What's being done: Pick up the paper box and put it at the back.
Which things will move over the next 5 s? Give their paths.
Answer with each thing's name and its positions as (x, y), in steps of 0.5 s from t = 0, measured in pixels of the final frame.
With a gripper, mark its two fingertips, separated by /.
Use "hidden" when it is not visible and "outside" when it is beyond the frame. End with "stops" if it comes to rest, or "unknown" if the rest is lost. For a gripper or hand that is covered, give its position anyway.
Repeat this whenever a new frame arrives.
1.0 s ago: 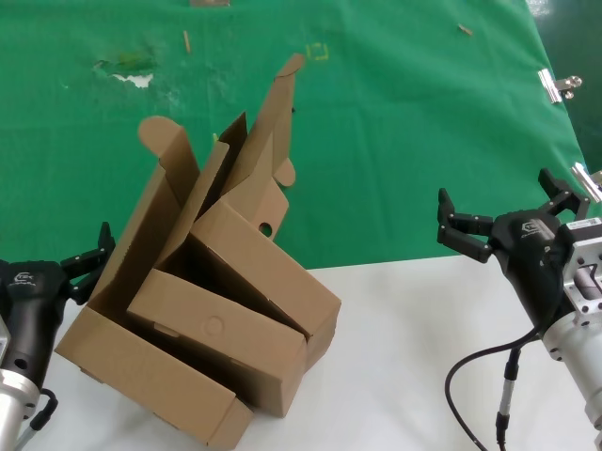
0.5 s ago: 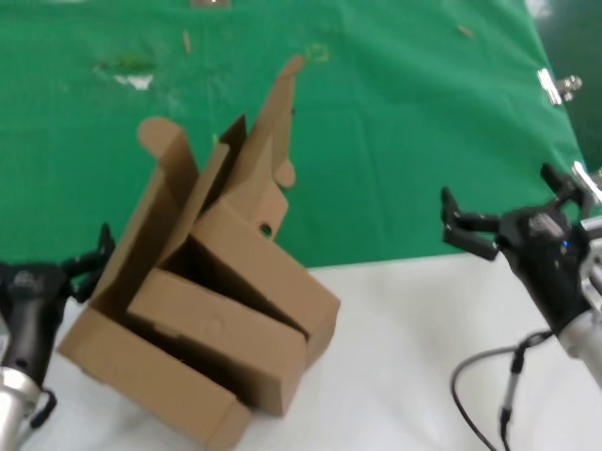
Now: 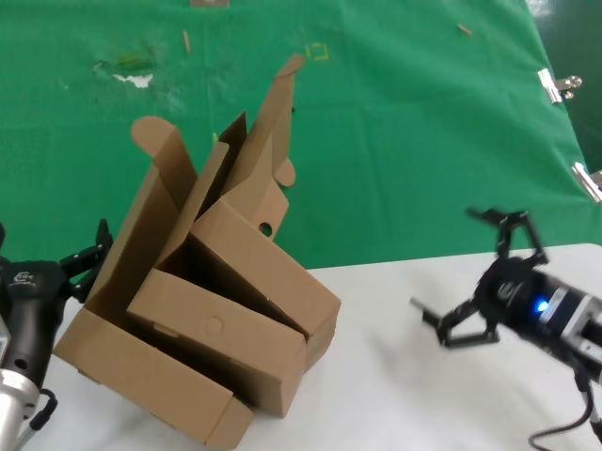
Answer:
open brown cardboard box: (267, 231) (267, 231) (267, 231) (265, 231) (366, 208) (458, 154) (493, 159) (497, 153) (397, 147) (372, 150) (363, 151)
robot's left gripper: outside/(98, 227) (12, 222)/(85, 220) (31, 217)/(70, 216) (45, 215)/(57, 215) stops
robot's right gripper: (413, 298)/(468, 212) (352, 372)/(371, 278) (328, 381)/(339, 302) (313, 370)/(319, 327) (318, 351)/(320, 333) (399, 264)/(400, 259) (481, 282)/(481, 276) (501, 279)/(501, 274) (445, 251)/(444, 246) (420, 256)/(420, 251) (389, 253)/(389, 249)

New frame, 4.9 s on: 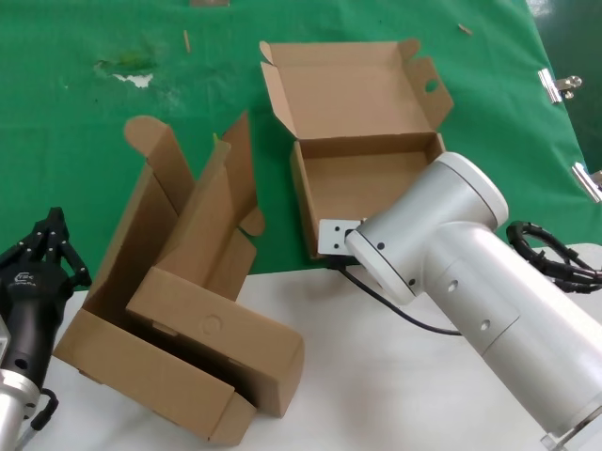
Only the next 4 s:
open brown cardboard box: (362, 148) (366, 162) (368, 167) stops
robot's left gripper: (48, 215)/(54, 215) (48, 215)/(54, 215) (48, 215)/(54, 215) (48, 215)/(54, 215) (42, 215)/(60, 215) (25, 218)/(75, 217) (5, 224)/(90, 222) outside/(100, 228) outside/(101, 229)
robot's right gripper: (391, 253)/(392, 249) (394, 259)/(395, 251) (383, 260)/(389, 228) (413, 185)/(455, 126) (384, 198)/(446, 117) (349, 202)/(421, 120) (347, 190)/(430, 119) (378, 179)/(472, 127) (433, 186)/(531, 161)

